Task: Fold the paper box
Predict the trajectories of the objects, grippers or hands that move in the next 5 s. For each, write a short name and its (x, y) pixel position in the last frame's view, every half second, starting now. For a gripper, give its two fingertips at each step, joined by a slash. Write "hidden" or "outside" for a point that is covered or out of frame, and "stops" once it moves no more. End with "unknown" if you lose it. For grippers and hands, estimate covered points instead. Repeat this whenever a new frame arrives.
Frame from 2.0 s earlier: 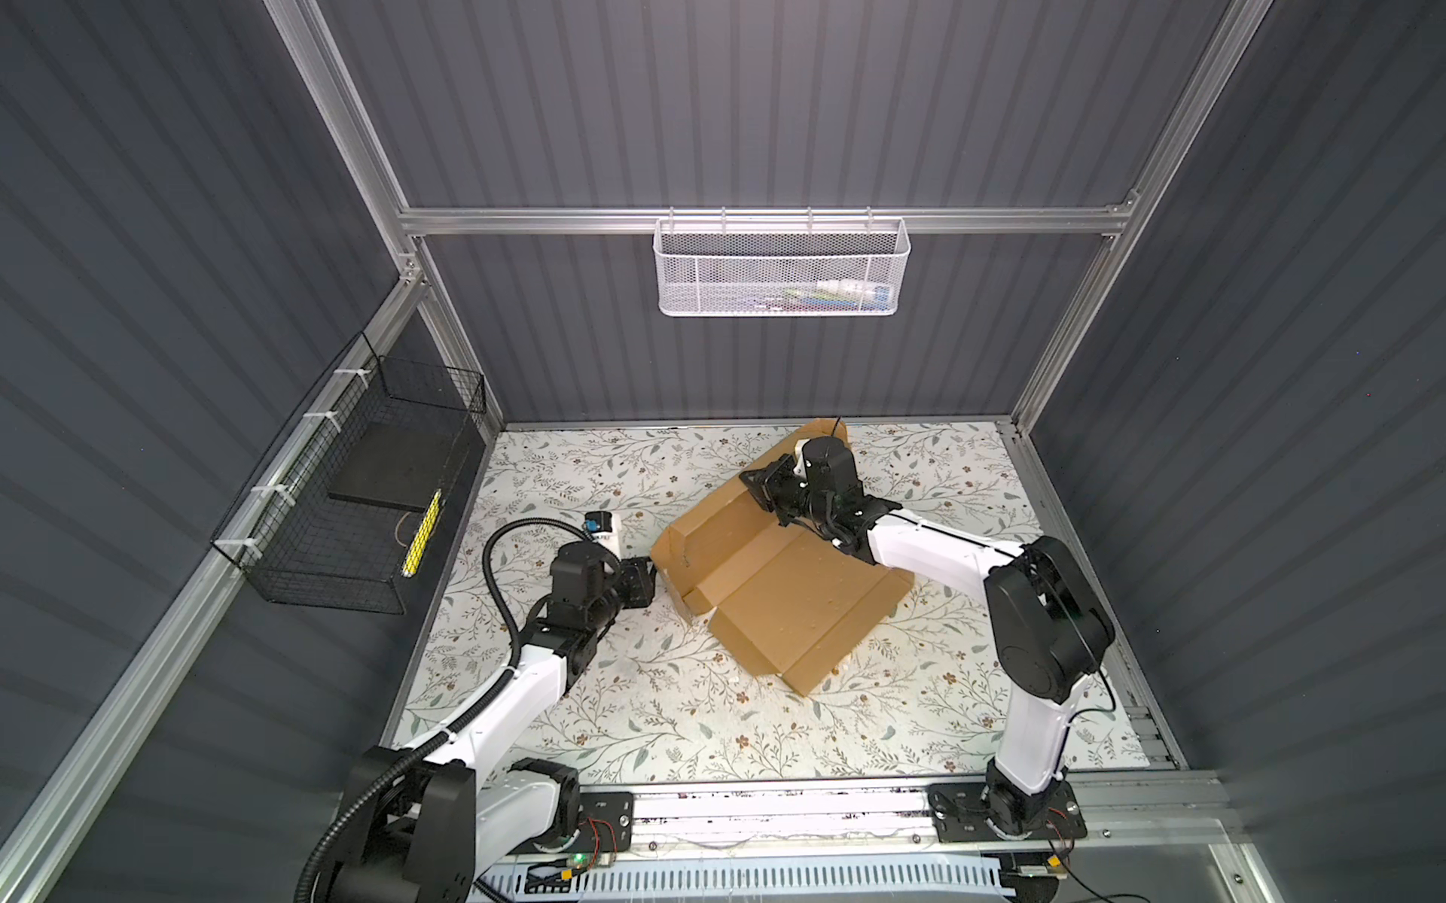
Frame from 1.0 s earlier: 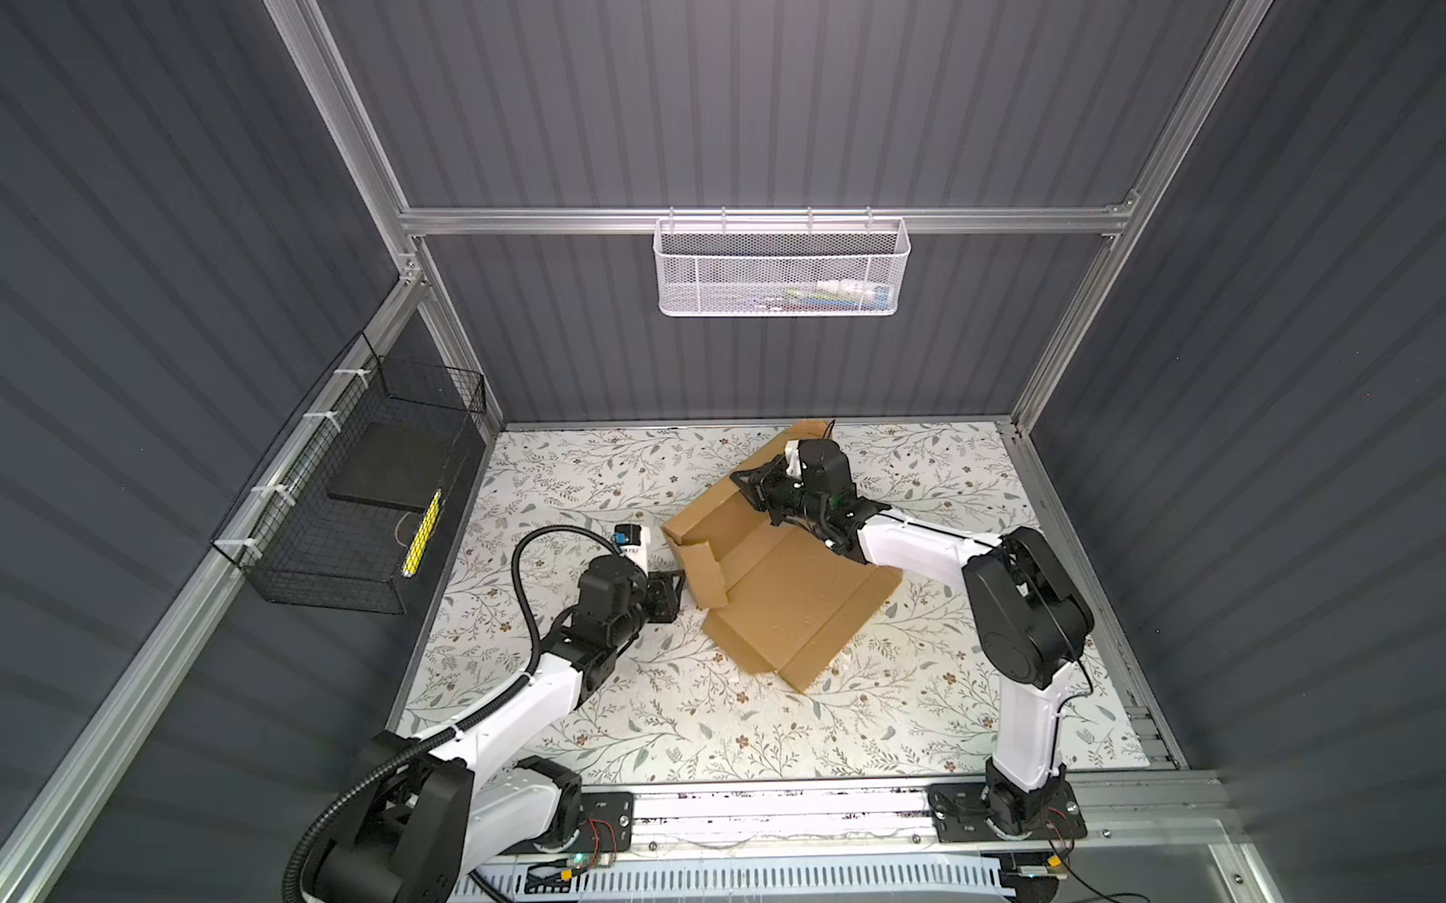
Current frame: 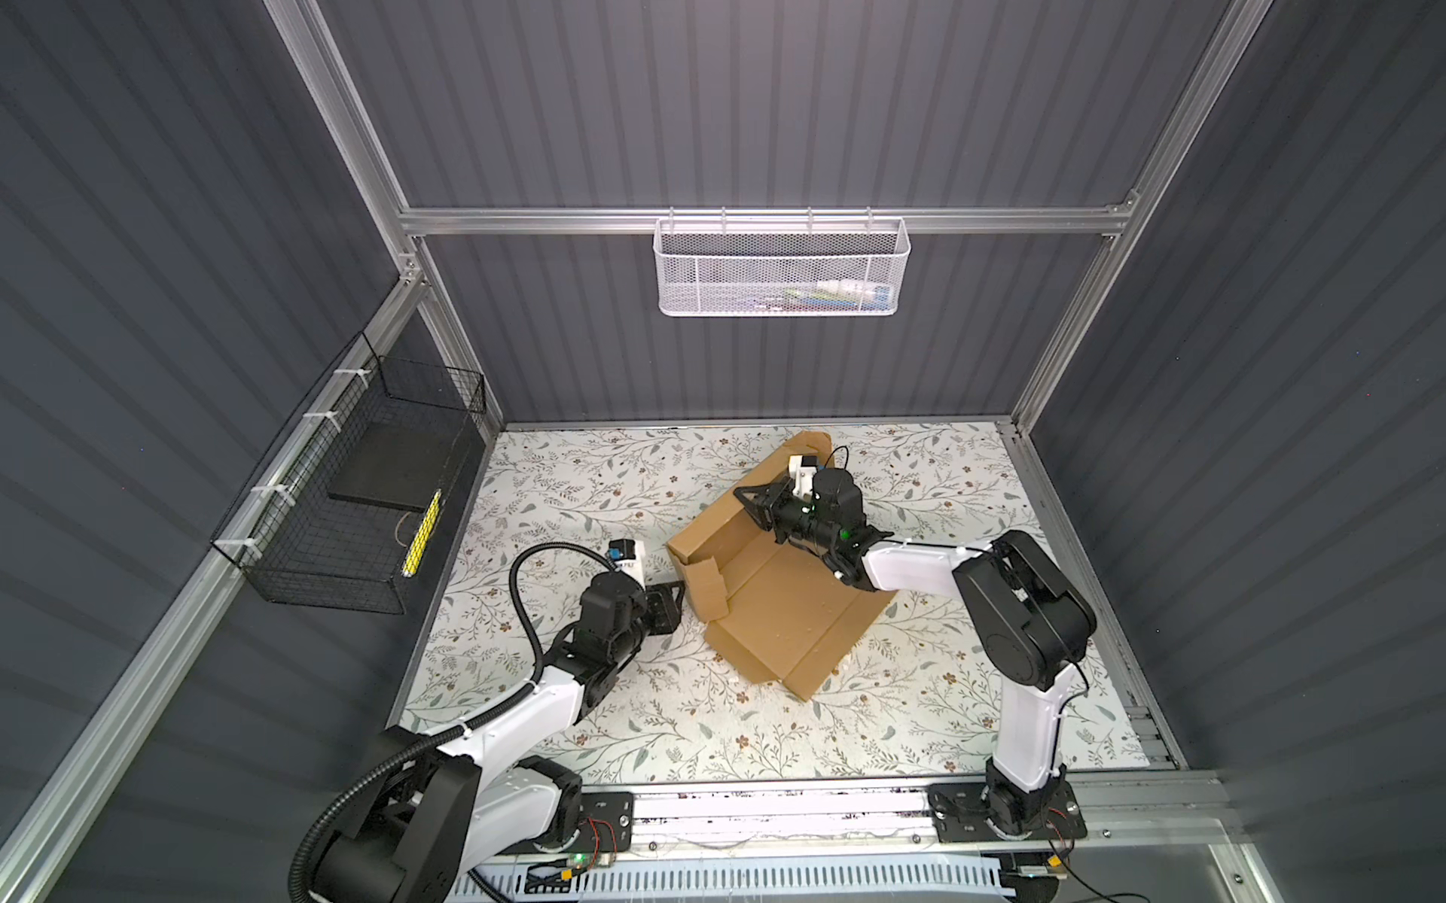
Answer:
brown cardboard box: (784, 571) (784, 573) (787, 573) (789, 574) (792, 575) (796, 577) (799, 579) (802, 582) (804, 587) (802, 598) (798, 607)
robot's left gripper: (662, 588)/(684, 586) (669, 598)/(691, 596) (683, 604)/(706, 604) (691, 591)/(713, 591) (693, 581)/(716, 581) (693, 572)/(716, 571) (696, 569)/(712, 568) (695, 568)/(706, 567) (692, 567)/(700, 566) stops
robot's right gripper: (733, 493)/(733, 494) (737, 498)/(737, 499) (739, 498)/(740, 499) (741, 498)/(741, 500) (748, 497)/(748, 498) (750, 498)/(750, 499) (751, 496)/(752, 497) (751, 496)/(752, 500) (750, 500)/(754, 510) (757, 509)/(765, 526) (765, 527)/(776, 549)

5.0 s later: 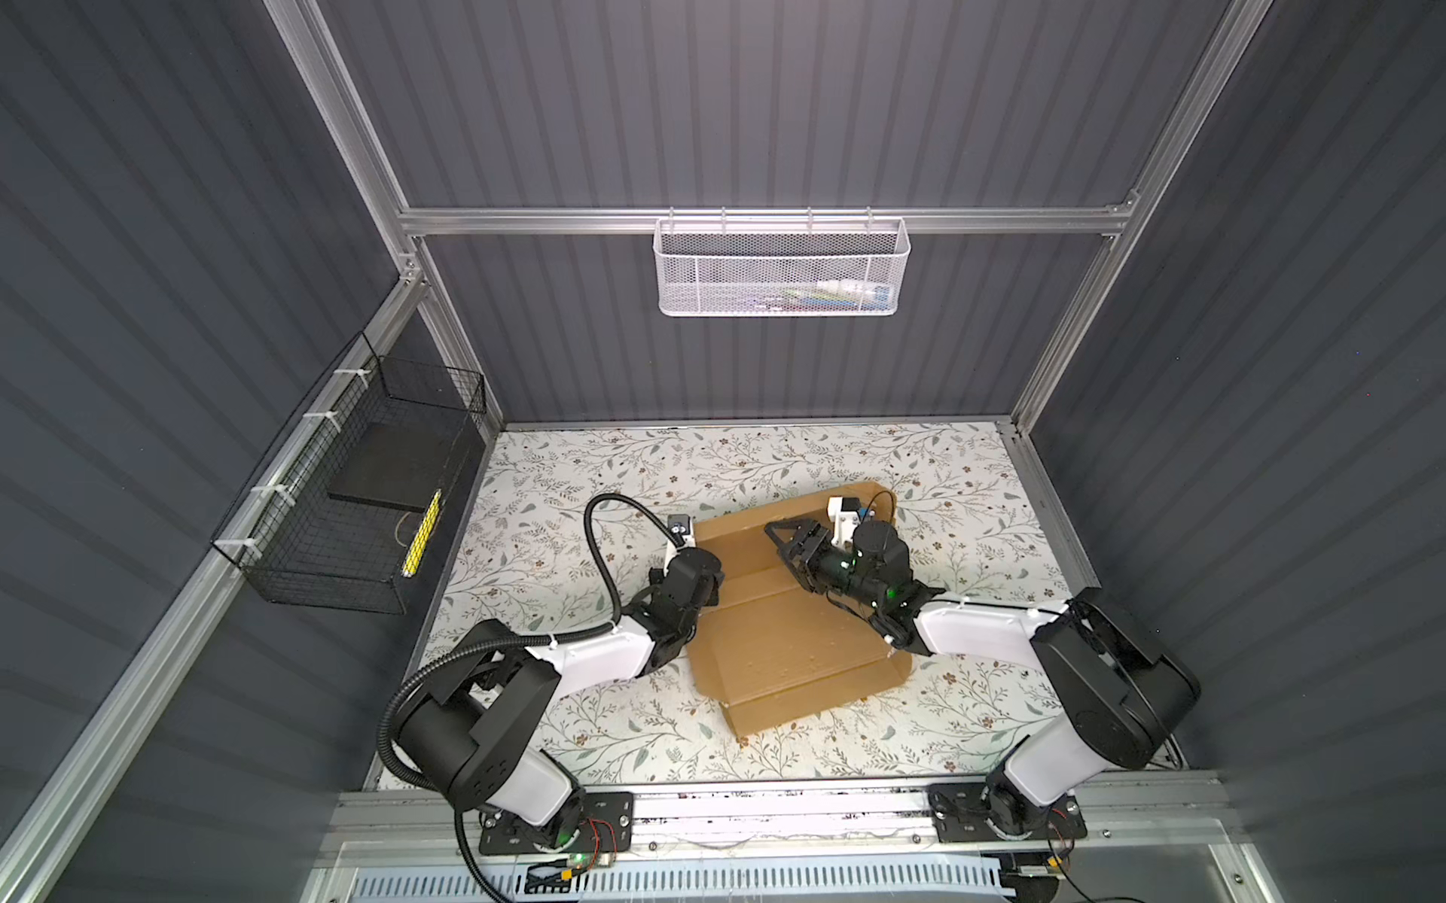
robot's right gripper: (765, 528)/(777, 549) (784, 558)/(802, 578) (798, 539)/(818, 545) (770, 512)/(782, 513) stops

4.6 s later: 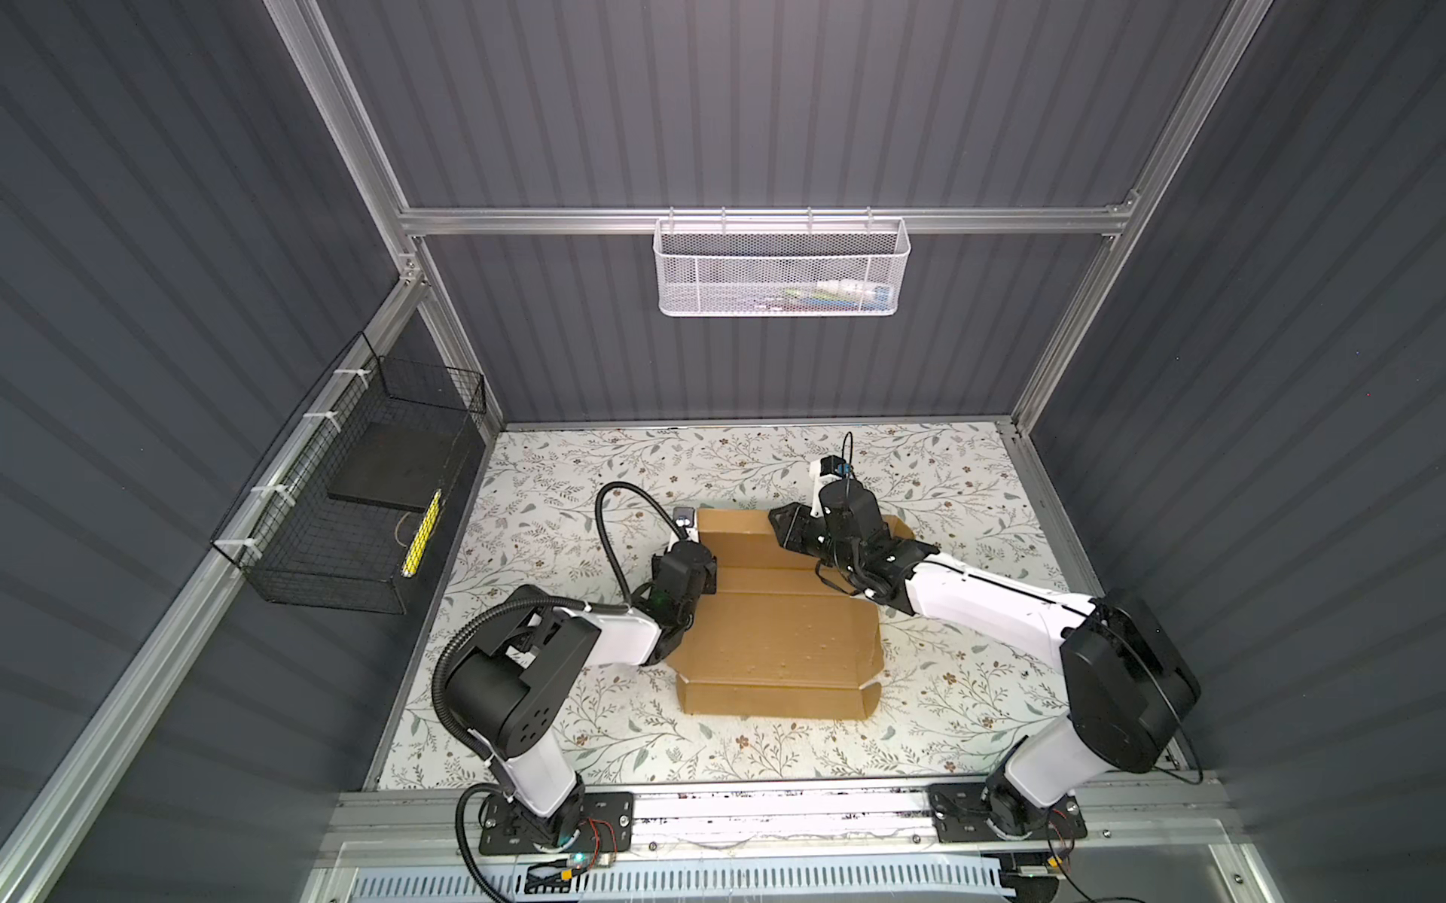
robot's right gripper: (768, 514)/(779, 518) (767, 515)/(778, 518) (768, 515)/(778, 518) (768, 515)/(778, 519) (768, 515)/(779, 519) (786, 508)/(813, 514) (835, 521)/(873, 526) (835, 529)/(872, 537) (837, 526)/(875, 533) (830, 529)/(868, 536) (825, 526)/(862, 532)

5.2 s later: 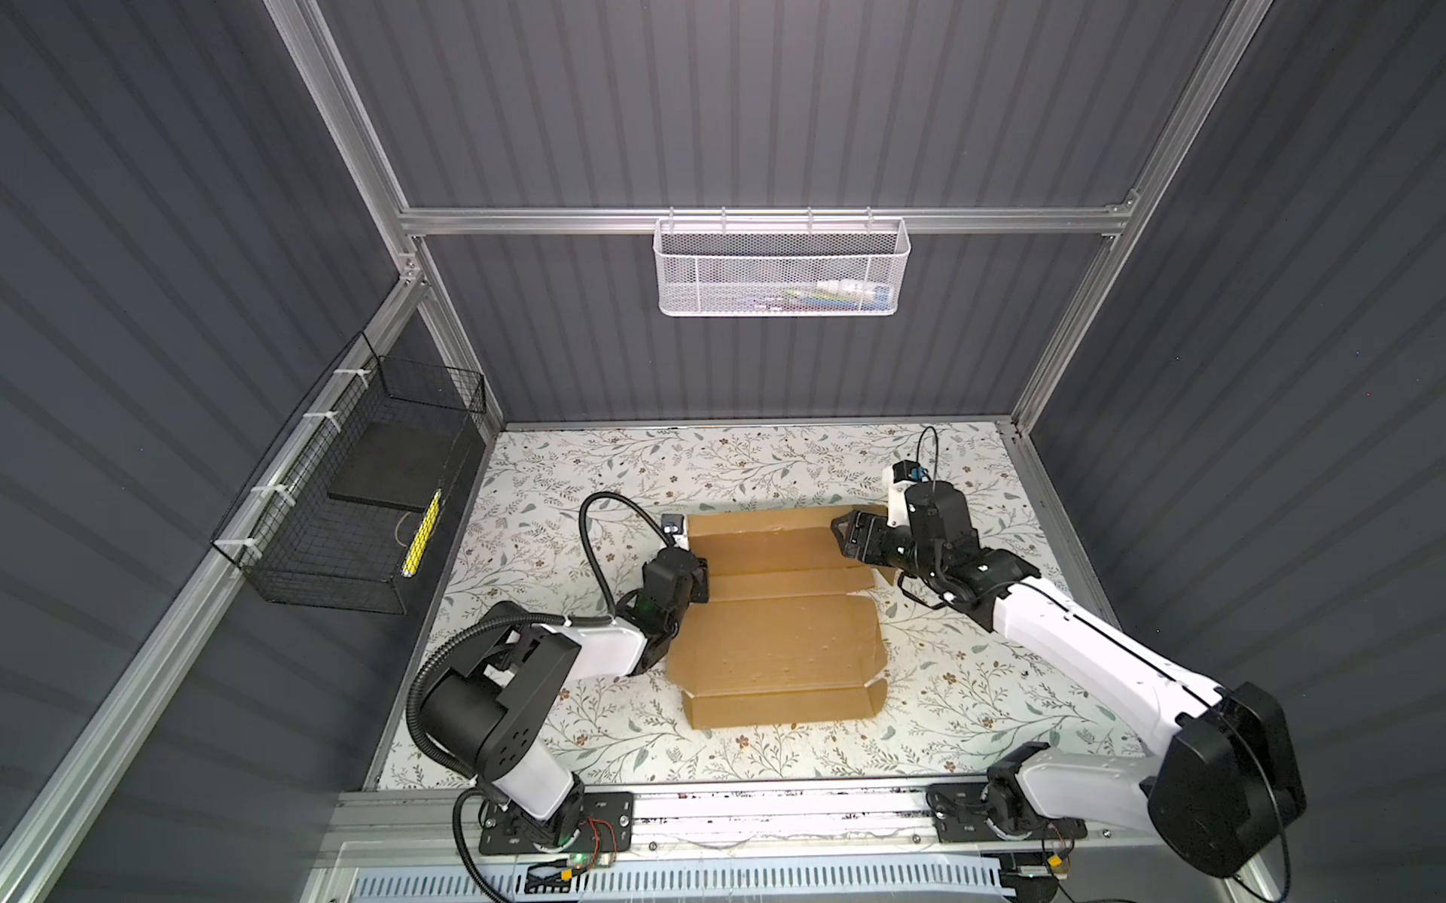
robot's right gripper: (833, 524)/(871, 531) (842, 576)/(884, 580) (832, 580)/(874, 584) (833, 587)/(877, 588) (832, 588)/(876, 590) (824, 581)/(869, 584) (812, 575)/(856, 574) (801, 577)/(844, 574) (793, 579)/(837, 575) (822, 580)/(869, 576) (898, 560)/(951, 567)

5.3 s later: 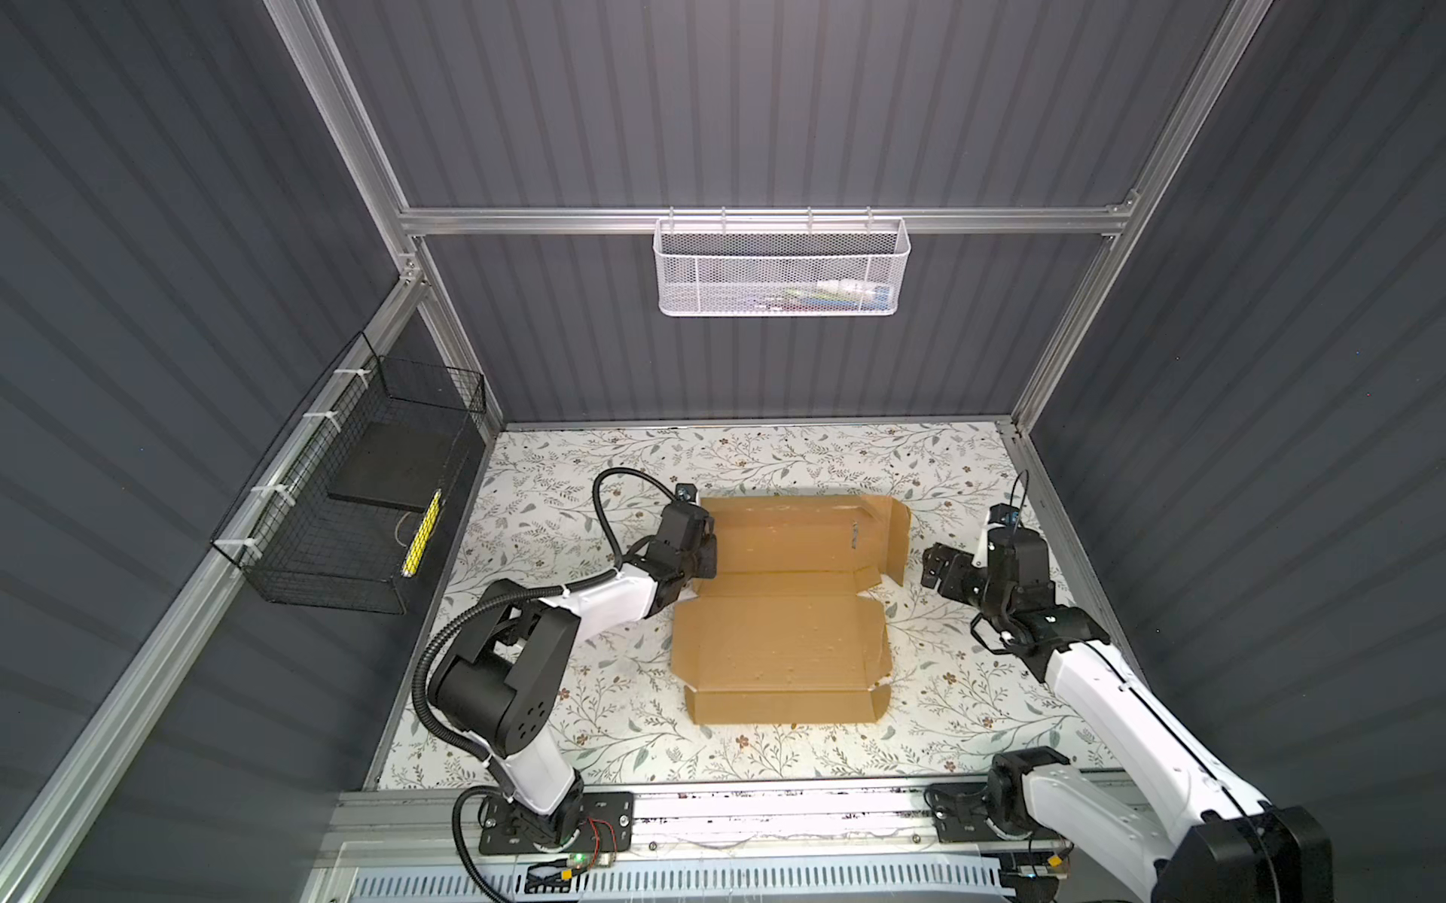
robot's left gripper: (699, 544)/(700, 544) (701, 541)/(703, 541) (705, 538)/(707, 538) (713, 534)/(714, 534) (715, 533)/(716, 533) (720, 535)/(721, 535) stops
robot's right gripper: (925, 554)/(976, 570) (929, 551)/(975, 570) (915, 545)/(957, 559) (906, 546)/(948, 556) (896, 548)/(939, 553) (892, 543)/(928, 544) (884, 541)/(912, 540) (880, 546)/(910, 544) (879, 553)/(908, 551) (871, 557)/(900, 554) (869, 557)/(894, 556)

